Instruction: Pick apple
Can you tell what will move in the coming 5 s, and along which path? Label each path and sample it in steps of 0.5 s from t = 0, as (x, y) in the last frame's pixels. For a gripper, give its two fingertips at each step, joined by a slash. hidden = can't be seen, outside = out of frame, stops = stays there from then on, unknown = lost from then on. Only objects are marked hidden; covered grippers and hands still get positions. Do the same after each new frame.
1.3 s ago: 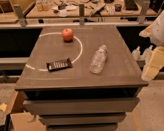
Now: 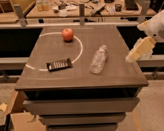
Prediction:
robot gripper: (128, 60)/(138, 26) (119, 53)/(132, 24) (117, 52)/(130, 24) (106, 50)/(119, 24) (96, 48)/(108, 25) (84, 45)/(97, 26) (75, 44)/(88, 26) (70, 43)/(83, 26) (68, 41)/(79, 26) (66, 39)/(75, 27) (65, 37)/(71, 28)

